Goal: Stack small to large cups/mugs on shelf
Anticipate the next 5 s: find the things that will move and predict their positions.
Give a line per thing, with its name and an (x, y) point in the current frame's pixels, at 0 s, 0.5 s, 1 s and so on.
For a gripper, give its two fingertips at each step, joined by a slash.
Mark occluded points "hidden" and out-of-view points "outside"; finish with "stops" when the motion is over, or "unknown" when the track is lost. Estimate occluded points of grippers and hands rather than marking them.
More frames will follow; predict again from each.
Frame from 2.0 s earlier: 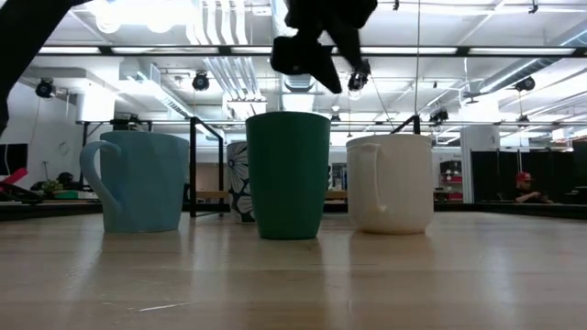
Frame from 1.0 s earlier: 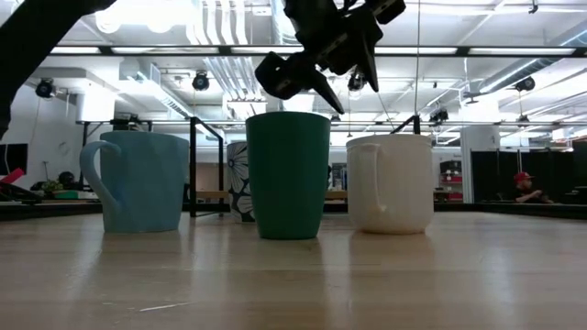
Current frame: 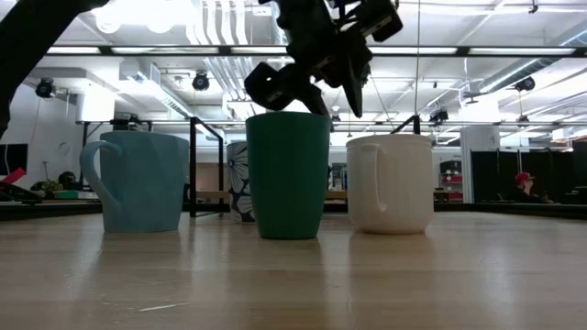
white mug: (390, 184) (390, 184) (387, 184) (383, 183) (377, 183) (361, 184) (354, 184) stops
robot's left gripper: (331, 130)/(354, 117) (337, 95)/(353, 79) (288, 68)/(292, 54) (283, 67)/(286, 54) (276, 67)/(277, 54) (274, 70)/(274, 58) (302, 100)/(289, 102) (296, 100)/(303, 82) (319, 98)/(338, 81) (302, 148)/(323, 137) (296, 155)/(317, 148)
robot's right gripper: outside outside (556, 143)/(556, 143) (517, 217)/(517, 217) (433, 205)/(433, 205) (400, 173)/(400, 173) (394, 47)/(394, 47) (412, 53)/(412, 53) (407, 57)/(407, 57) stops

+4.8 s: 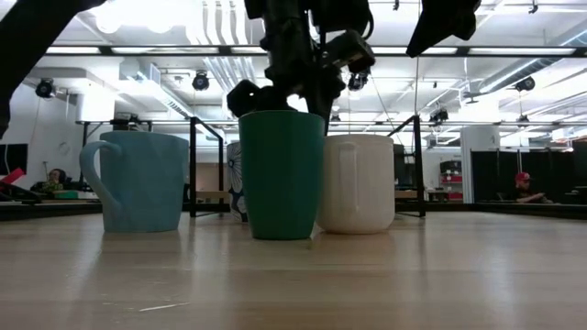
white mug: (354, 184) (354, 184) (349, 184) (335, 181) (322, 184) (319, 184) (326, 185) (320, 184) (317, 179) (316, 171) (318, 178)
tall green cup: (282, 174) (282, 174) (282, 174) (267, 174) (261, 174) (252, 174) (252, 174) (248, 174) (242, 175) (237, 175) (237, 175)
robot's left gripper: (297, 154)/(317, 147) (296, 156)/(317, 149) (311, 152)/(314, 150) (292, 156)/(292, 156) (292, 145)/(292, 145) (292, 148)/(292, 148) (295, 151)/(295, 151) (295, 147)/(295, 147) (300, 124)/(300, 124) (302, 123)/(302, 123) (294, 146)/(294, 146)

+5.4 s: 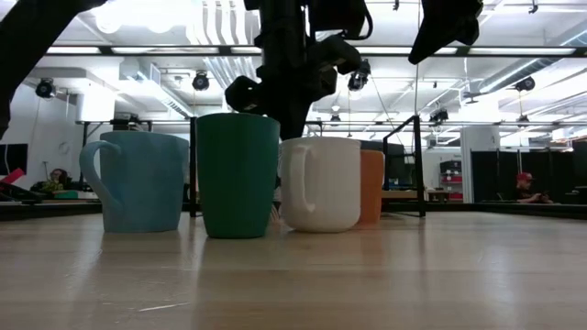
white mug: (320, 184) (323, 184) (321, 177) (317, 165) (309, 93) (281, 71) (244, 113) (225, 139) (233, 146) (234, 153) (227, 161)
tall green cup: (237, 175) (237, 175) (228, 175) (214, 176) (208, 176) stops
robot's left gripper: (291, 150)/(291, 150) (289, 152)/(304, 147) (285, 160)/(302, 155) (286, 160)/(287, 160) (269, 99)/(269, 99) (262, 71)/(262, 71) (235, 109)/(235, 109) (219, 127)/(219, 127) (236, 134)/(236, 134) (228, 139)/(228, 139) (231, 141)/(231, 141)
robot's right gripper: (410, 64)/(410, 64) (410, 64)/(410, 64) (410, 64)/(410, 64) (410, 64)/(410, 64) (410, 64)/(410, 64) (410, 64)/(410, 64) (410, 64)/(410, 64) (393, 54)/(393, 54) (393, 58)/(393, 58) (392, 60)/(392, 60) (379, 66)/(379, 66)

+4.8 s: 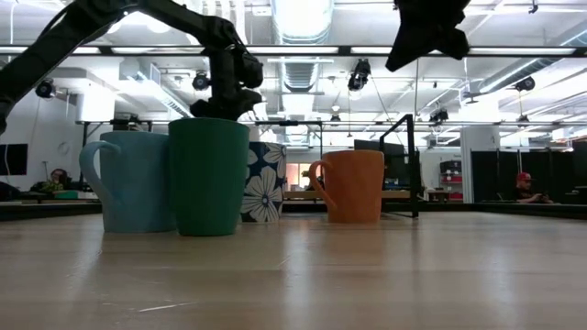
white mug: (227, 156) (227, 169) (231, 171) (233, 171) (235, 171) (235, 171) (235, 171) (235, 171) (235, 171) hidden hidden
robot's left gripper: (227, 141)/(227, 141) (227, 153)/(227, 153) (231, 154)/(231, 154) (229, 154)/(229, 154) (239, 153)/(239, 153) (242, 152)/(242, 152) (243, 152)/(243, 152) (244, 152)/(244, 152) (245, 147)/(244, 148) (254, 107)/(255, 108) (256, 14)/(259, 12)
robot's right gripper: (387, 71)/(387, 71) (378, 62)/(378, 63) (379, 63)/(379, 63) (379, 63)/(379, 63) (381, 64)/(381, 64) (385, 67)/(385, 67) (387, 67)/(387, 67) (387, 67)/(388, 68) (387, 67)/(387, 67) (388, 66)/(388, 66) (363, 14)/(367, 26)

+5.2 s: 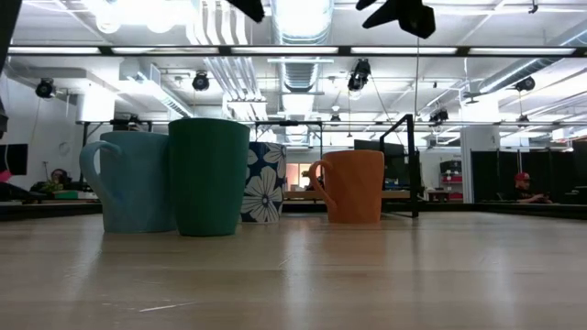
robot's left gripper: (259, 23)/(261, 20) (225, 58)/(220, 55) (190, 35)/(181, 24) (147, 62)/(135, 55) (113, 89)/(101, 83) (113, 106)/(101, 100) (110, 103)/(98, 90) (117, 105)/(111, 98) (111, 104)/(106, 97) (81, 103)/(63, 83) (82, 103)/(66, 84)
robot's right gripper: (357, 12)/(362, 27) outside (420, 40)/(416, 54) (382, 51)/(377, 60) (343, 54)/(340, 65) (368, 28)/(365, 38) (409, 32)/(407, 38) (368, 60)/(368, 68) (373, 47)/(373, 77) (394, 51)/(382, 79) (384, 56)/(365, 81)

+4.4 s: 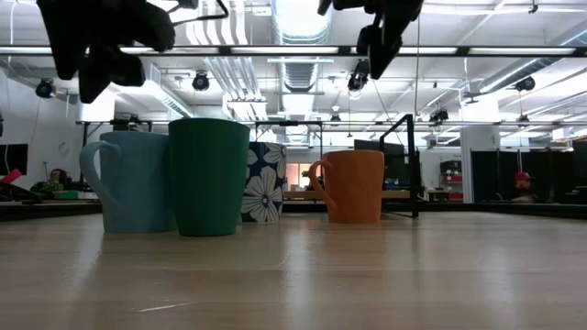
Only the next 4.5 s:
robot's left gripper: (82, 103)/(63, 82) (80, 104)/(64, 85) (86, 87)/(69, 71) (136, 81)/(112, 72) (123, 100)/(94, 88) (117, 35)/(98, 19) (100, 23)/(85, 4) (103, 19)/outside (103, 21)/(91, 1) (108, 26)/(96, 7)
robot's right gripper: (387, 49)/(375, 78) (394, 49)/(377, 77) (375, 110)/(358, 126) (374, 101)/(359, 120) (372, 32)/(350, 50) (291, 37)/(281, 46) (229, 11)/(228, 18) outside outside (214, 19)/(217, 37)

